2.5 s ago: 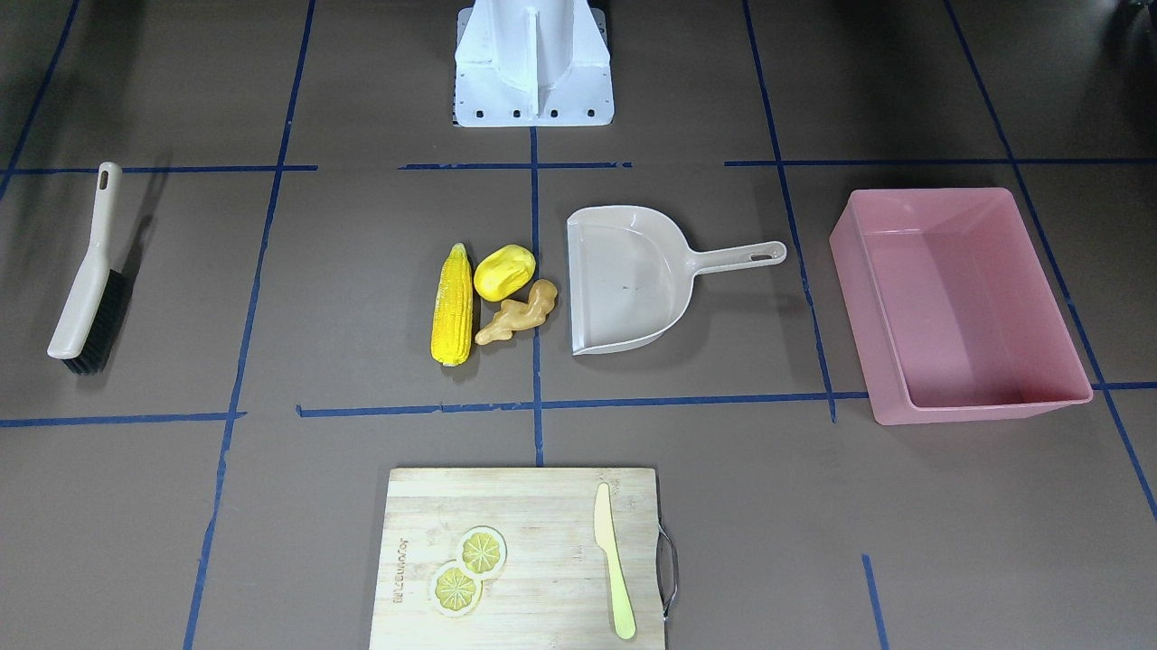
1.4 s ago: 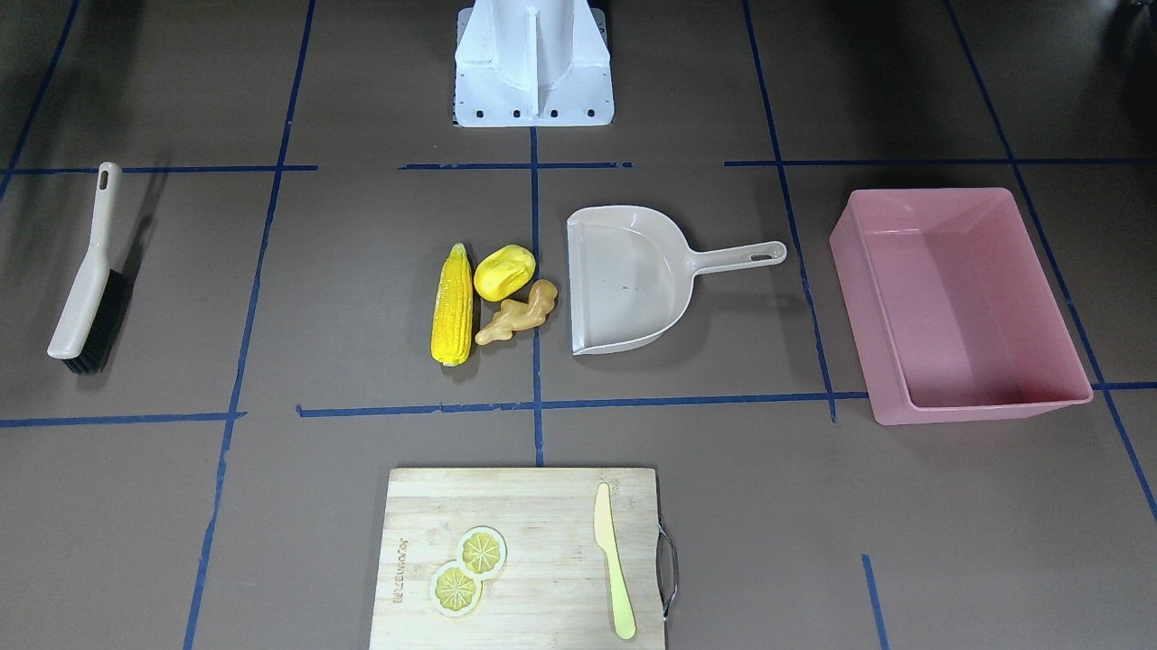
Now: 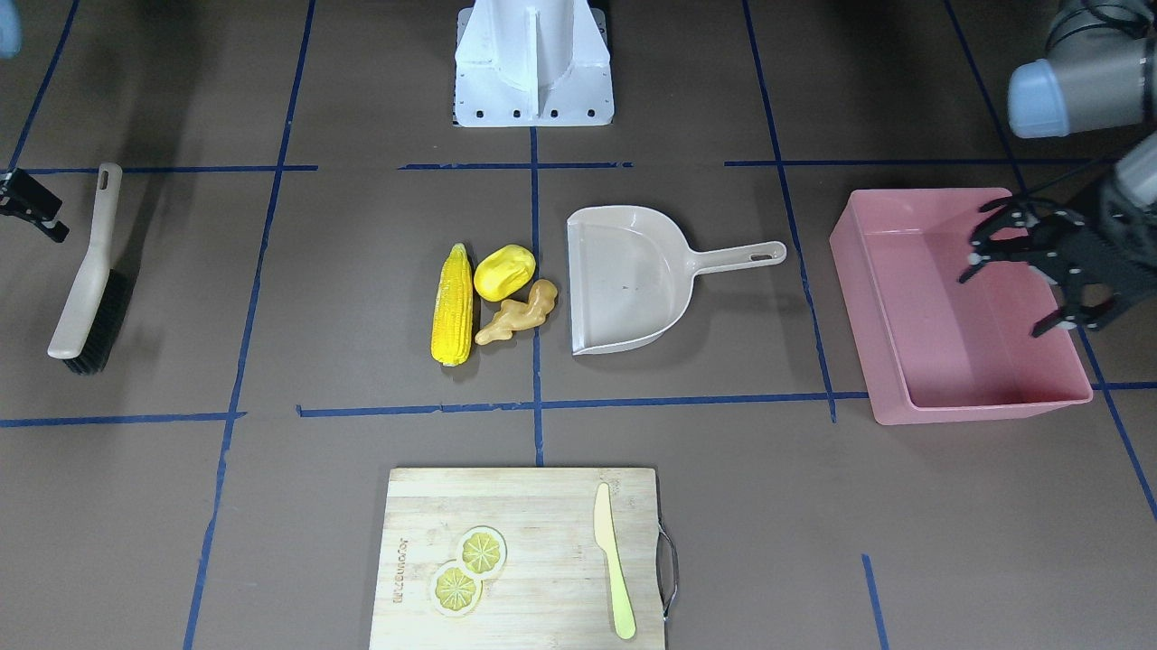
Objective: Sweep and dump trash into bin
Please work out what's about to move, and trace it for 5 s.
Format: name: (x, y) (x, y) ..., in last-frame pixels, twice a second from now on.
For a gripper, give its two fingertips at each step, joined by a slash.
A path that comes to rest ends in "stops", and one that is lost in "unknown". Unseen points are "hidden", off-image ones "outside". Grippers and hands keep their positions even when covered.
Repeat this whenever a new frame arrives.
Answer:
white brush with black bristles: (92, 280) (92, 280) (92, 280) (100, 281) (115, 283) (165, 284) (224, 286) (283, 287) (316, 284) (341, 280) (362, 276)
robot's left gripper: (1038, 330)/(969, 282) (915, 334)/(859, 277) (846, 328)/(798, 267) (787, 326)/(744, 266) (727, 304)/(698, 246) (722, 296)/(704, 237) (723, 293)/(709, 235) (727, 298)/(715, 243) (715, 287)/(707, 240) (709, 278)/(704, 251) (704, 271)/(701, 252)
robot's right gripper: (72, 244)/(7, 244) (114, 231)/(51, 231) (146, 222)/(83, 222) (145, 215)/(90, 216) (146, 217)/(129, 217) (213, 217)/(195, 220) (276, 217)/(258, 220) (305, 213)/(287, 217) (334, 206)/(316, 210) (355, 203)/(338, 208) (371, 198)/(354, 202)

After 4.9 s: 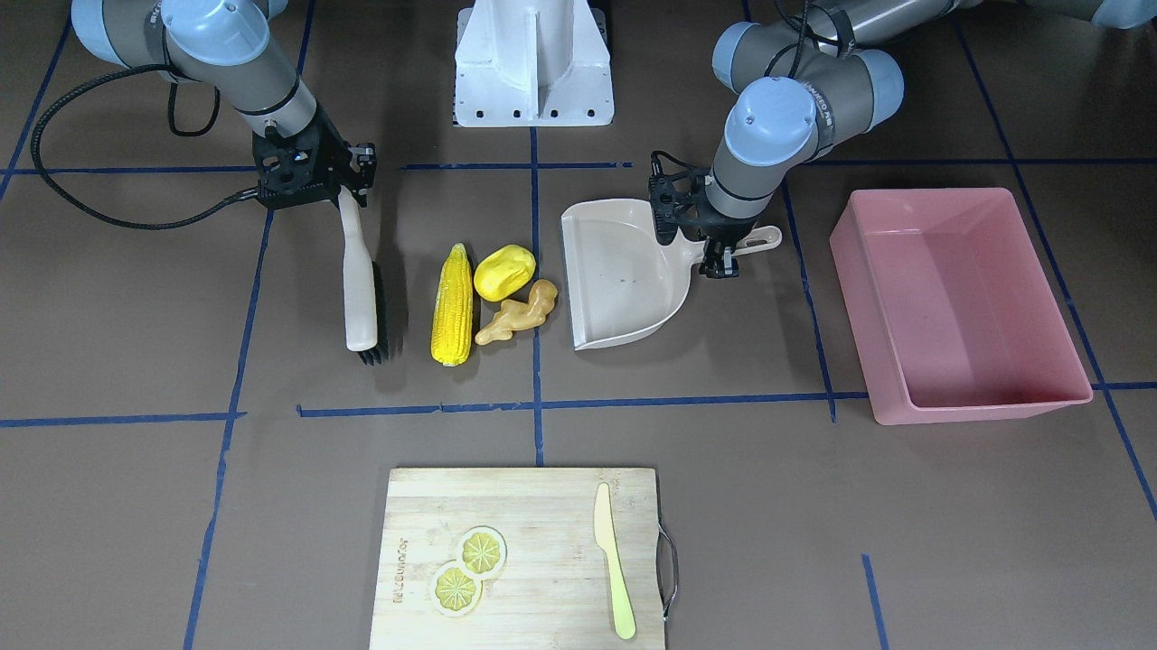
white brush with black bristles: (360, 276) (369, 274) (382, 274) (401, 276) (426, 277) (459, 275) (479, 272) (499, 268) (497, 260) (488, 251) (403, 255)
white dustpan: (638, 269) (624, 274) (613, 279) (607, 282) (601, 284) (593, 286) (587, 288) (580, 290) (576, 290) (572, 289) (608, 293)
yellow corn cob: (452, 307) (451, 307) (450, 307) (450, 307) (463, 307) (494, 306) (517, 303) (540, 300) (543, 299) (539, 298) (584, 300)
yellow lemon: (504, 273) (504, 273) (504, 273) (504, 273) (509, 268) (523, 260) (545, 260) (567, 260) (571, 260) (568, 260) (605, 260)
ginger root: (519, 314) (515, 318) (510, 323) (507, 326) (508, 336) (523, 347) (551, 335) (580, 323) (586, 319) (584, 318) (636, 320)
robot's left gripper: (706, 271)/(702, 252) (691, 276)/(688, 257) (682, 279)/(678, 260) (676, 282)/(672, 263) (670, 284)/(665, 266) (658, 286)/(653, 267) (650, 288)/(645, 270) (642, 288)/(637, 270) (639, 287)/(634, 269) (634, 289)/(629, 271) (627, 287)/(622, 269)
robot's right gripper: (368, 199)/(351, 203) (378, 194)/(361, 198) (388, 196)/(370, 200) (406, 199)/(389, 203) (441, 204)/(424, 207) (473, 195)/(456, 198) (497, 190)/(480, 193) (516, 184)/(499, 187) (519, 179)/(502, 182) (509, 167)/(492, 171) (461, 156)/(443, 159)

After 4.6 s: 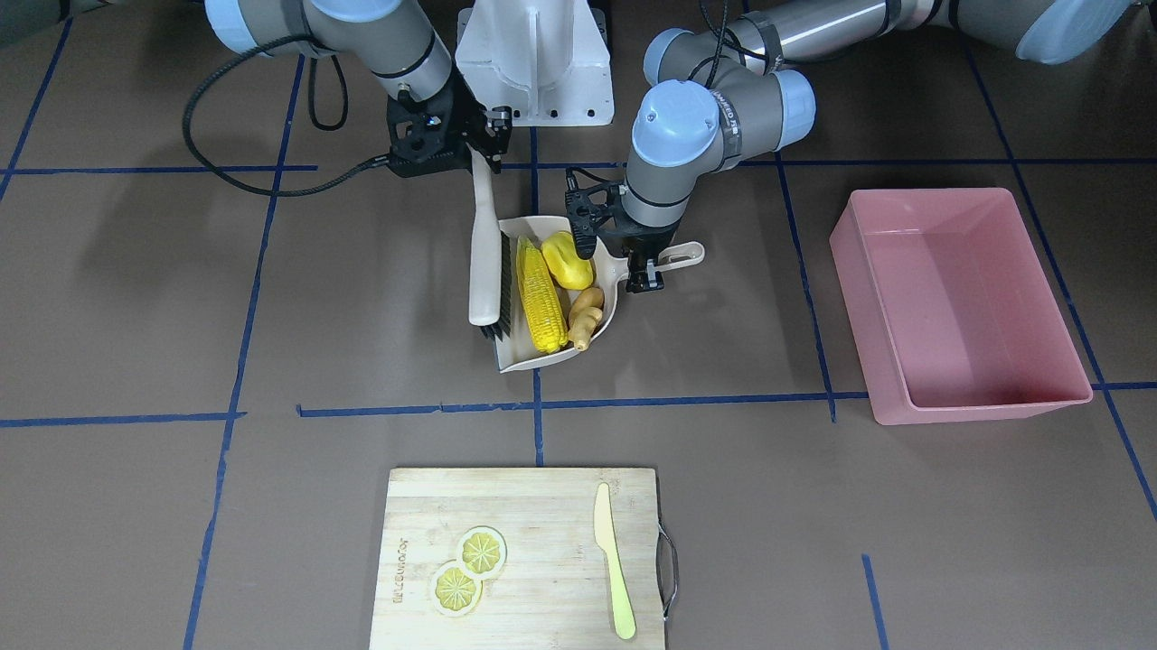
white brush with black bristles: (486, 249) (381, 257) (276, 265) (178, 271) (114, 273) (93, 274) (81, 274) stops
white dustpan: (571, 289) (617, 295) (663, 300) (774, 309) (935, 314) (1066, 307) (1143, 314) (1139, 333) (1129, 335) (1013, 327) (835, 312)
yellow corn cob: (539, 298) (596, 301) (652, 304) (773, 311) (936, 317) (1062, 309) (1113, 317) (1042, 334) (932, 322) (890, 320) (888, 322)
yellow lemon: (568, 260) (615, 260) (663, 260) (768, 261) (925, 262) (1065, 263) (1135, 273) (1089, 304) (1002, 352) (964, 370) (955, 370)
ginger root: (584, 318) (649, 321) (715, 324) (848, 326) (976, 327) hidden hidden (1110, 349) (983, 382) (936, 394) (936, 395)
robot's left gripper: (633, 289)/(628, 271) (630, 285)/(624, 267) (696, 280)/(687, 260) (850, 290)/(834, 270) (1019, 281)/(998, 260) outside outside outside outside outside (946, 316)/(933, 294)
robot's right gripper: (502, 161)/(485, 165) (441, 160)/(423, 162) (322, 175)/(304, 174) (225, 188)/(206, 188) (150, 189)/(129, 189) (127, 191)/(107, 191) stops

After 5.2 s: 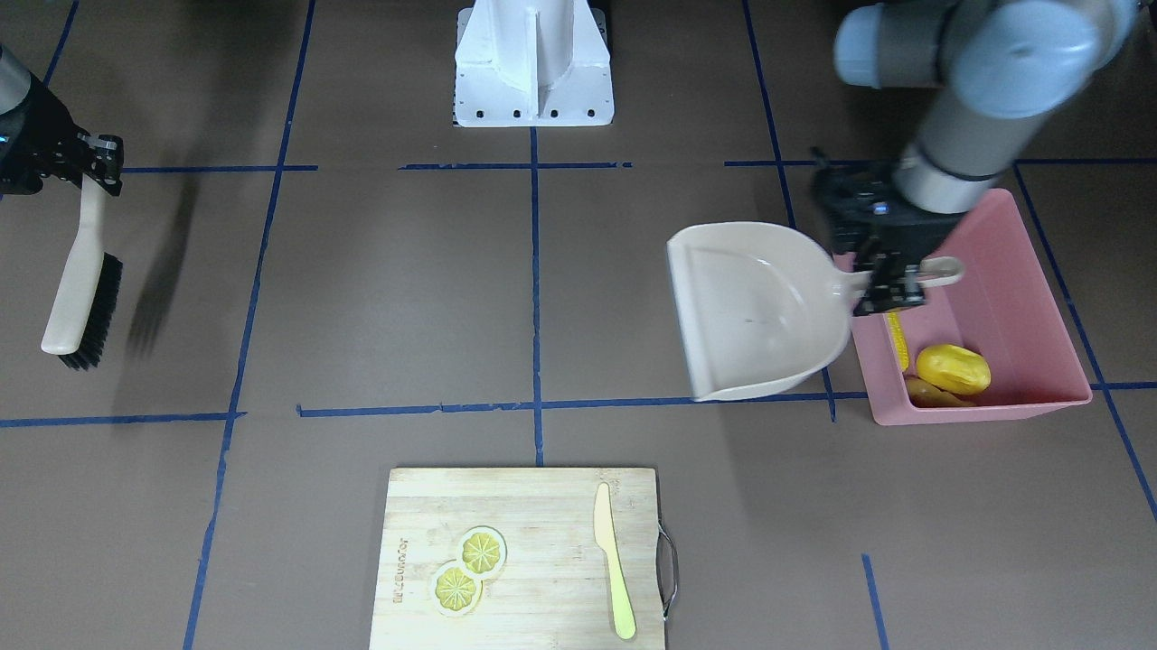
white dustpan: (777, 307) (700, 307) (645, 305) (636, 299) (628, 293) stops
robot's left gripper: (865, 314)/(857, 292) (743, 321)/(741, 300) (713, 312)/(710, 292) (697, 298)/(695, 279) (692, 296)/(690, 277) (690, 300)/(687, 267) (756, 305)/(742, 250) (943, 333)/(897, 275) (1100, 312)/(1029, 259) outside/(1148, 234) outside
robot's right gripper: (126, 193)/(106, 193) (124, 195)/(104, 195) (124, 197)/(104, 196) (125, 197)/(104, 197) (125, 198)/(104, 198) (125, 199)/(105, 198) (120, 200)/(100, 199) (116, 208)/(96, 208) (110, 218)/(91, 218) stops

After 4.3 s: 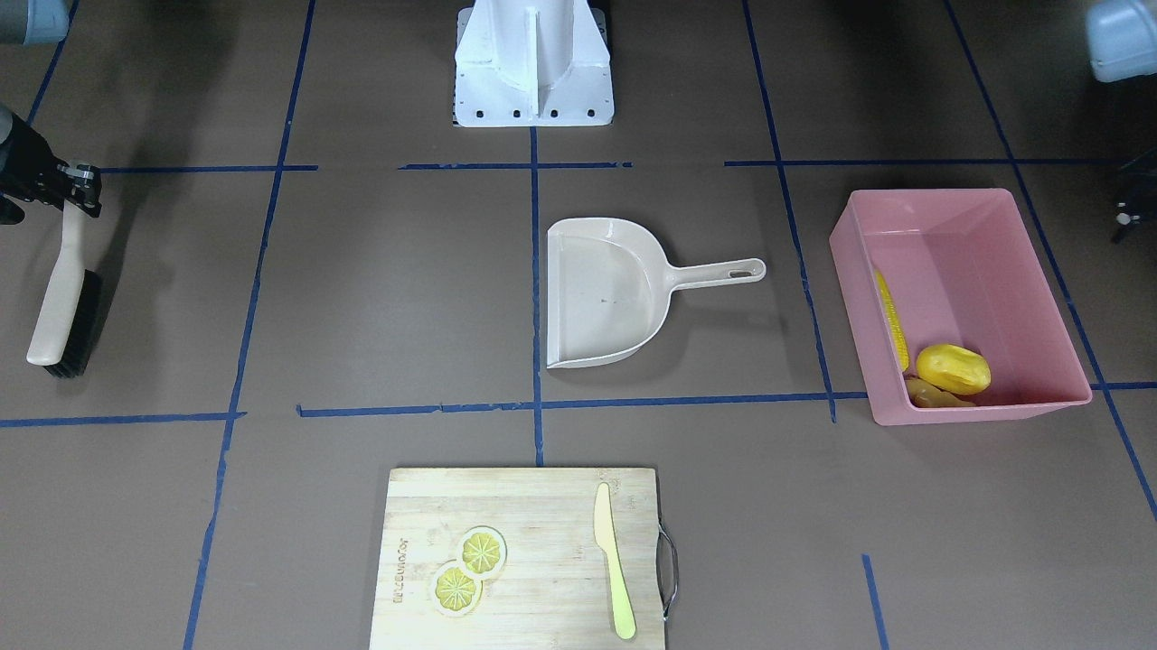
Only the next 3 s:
robot's left gripper: outside/(1117, 241) outside outside outside outside stops
robot's right gripper: (107, 215)/(89, 215) (110, 212)/(87, 212) (117, 200)/(58, 199) (25, 180)/outside outside outside outside

